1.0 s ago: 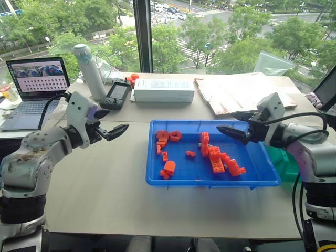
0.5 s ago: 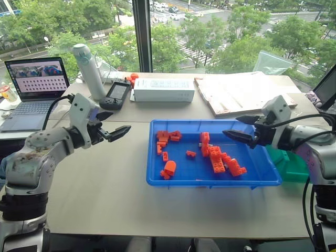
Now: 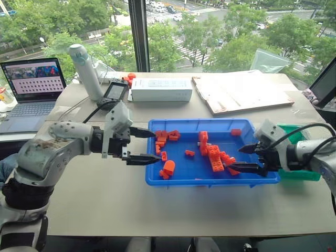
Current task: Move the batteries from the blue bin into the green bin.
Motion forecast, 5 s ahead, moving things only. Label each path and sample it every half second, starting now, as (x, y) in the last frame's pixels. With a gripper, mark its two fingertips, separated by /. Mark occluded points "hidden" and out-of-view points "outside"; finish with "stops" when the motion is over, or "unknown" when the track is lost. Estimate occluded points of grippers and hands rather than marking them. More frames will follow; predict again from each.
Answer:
orange stepped block assembly: (230, 164) (235, 164) (235, 136) (225, 137) (226, 137) (227, 138) (226, 138) (225, 137) stops
wide orange block assembly: (215, 158) (217, 160) (216, 160) (214, 159) (215, 158) (216, 158) (215, 158) (215, 158) (223, 152) (238, 146) (242, 149)
silver battery: hidden hidden (233, 164) (229, 163) (236, 157) (245, 150) hidden hidden hidden (289, 154) (289, 154)
silver battery: hidden hidden (218, 157) (216, 156) (217, 157) (218, 157) hidden hidden hidden (217, 160) (228, 153)
left gripper: (161, 159)/(156, 135) (170, 163)/(166, 138) (169, 161)/(164, 135) (172, 157)/(166, 132) (171, 154)/(166, 129) (172, 152)/(166, 127) (174, 153)/(168, 128) (175, 154)/(167, 130) (173, 153)/(166, 130) (174, 152)/(167, 129) (176, 151)/(169, 127)
right gripper: (226, 166)/(238, 150) (227, 166)/(235, 159) (228, 136)/(233, 131) (230, 164)/(239, 150) (234, 161)/(241, 150) (238, 153)/(245, 145) (236, 137)/(245, 127) (207, 152)/(217, 137) (216, 152)/(225, 139) (226, 146)/(234, 133) (230, 147)/(237, 132)

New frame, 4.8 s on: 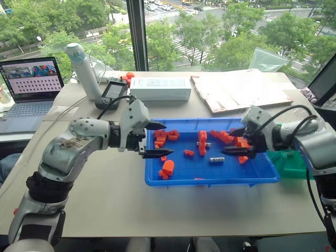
narrow orange block assembly: (202, 143) (202, 143) (202, 143) (200, 142) (201, 143) (203, 142) (192, 142) (179, 157) (176, 162) stops
silver battery: (217, 160) (243, 143) (268, 126) hidden hidden hidden hidden hidden hidden hidden hidden
small orange brick: (163, 156) (163, 156) (163, 156) (161, 156) (163, 156) (164, 156) (162, 156) (158, 161) (155, 163) stops
left gripper: (174, 151)/(167, 127) (179, 152)/(172, 128) (183, 154)/(178, 129) (183, 156)/(178, 131) (178, 155)/(172, 130) (176, 154)/(169, 129) (176, 154)/(169, 129) (175, 153)/(168, 129) stops
right gripper: (220, 151)/(229, 134) (244, 140)/(250, 128) (267, 128)/(272, 121) (275, 131)/(286, 120) (228, 135)/(241, 123) (197, 137)/(205, 129) (184, 138)/(193, 132) (182, 140)/(192, 135) (184, 141)/(193, 136) (187, 140)/(194, 136) (193, 141)/(198, 138)

